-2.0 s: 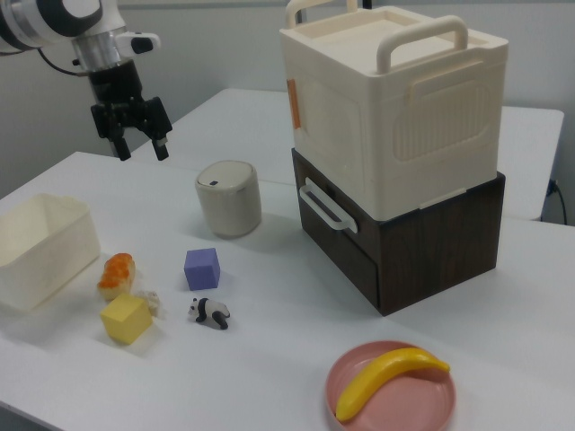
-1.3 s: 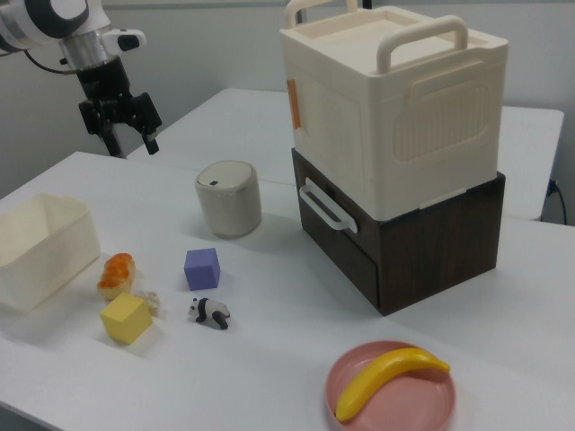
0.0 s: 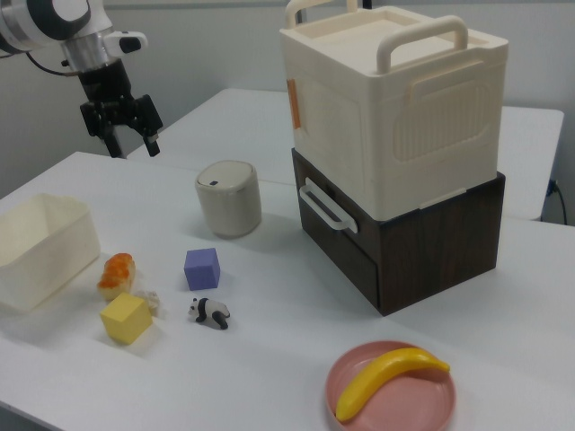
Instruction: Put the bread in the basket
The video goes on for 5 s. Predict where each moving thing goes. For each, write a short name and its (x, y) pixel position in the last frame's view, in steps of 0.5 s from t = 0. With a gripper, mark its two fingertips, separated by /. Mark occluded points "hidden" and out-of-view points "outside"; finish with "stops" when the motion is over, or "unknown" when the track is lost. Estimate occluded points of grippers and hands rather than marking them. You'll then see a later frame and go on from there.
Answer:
gripper: (155, 155)/(119, 157) (156, 157)/(121, 159) (159, 160)/(123, 161) (159, 163)/(124, 165) (155, 178)/(119, 182) (124, 193)/(86, 201) (131, 204)/(88, 218) (131, 237)/(88, 251) (138, 250)/(95, 266) (138, 261)/(96, 277) (133, 245)/(92, 258)

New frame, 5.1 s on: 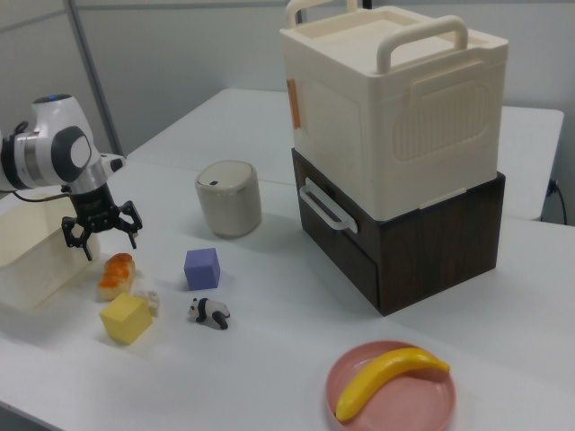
bread roll: (117, 277) (116, 277) (115, 277) (107, 260) (91, 227) (75, 194) (61, 203) (48, 229) (38, 249) hidden hidden
gripper: (134, 248)/(93, 259) (136, 260)/(95, 268) (129, 268)/(104, 272) (120, 271)/(115, 272) (130, 231)/(126, 232) (98, 178)/(94, 178) (50, 181)/(46, 181) (4, 193)/outside (21, 198)/outside (37, 189)/outside (114, 143)/(79, 141)

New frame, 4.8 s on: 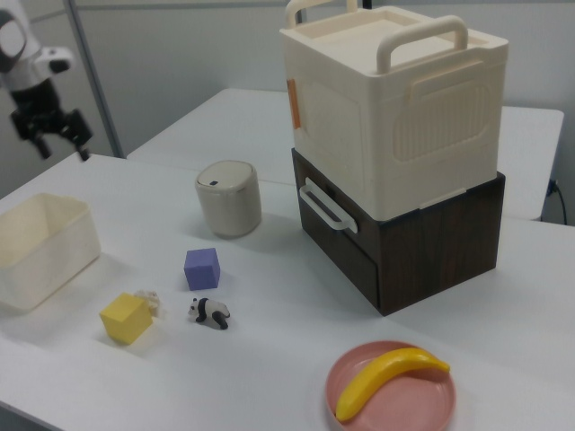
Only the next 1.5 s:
gripper: (83, 162)/(46, 160) (155, 133)/(117, 133) (169, 145)/(130, 144) (171, 158)/(131, 156)

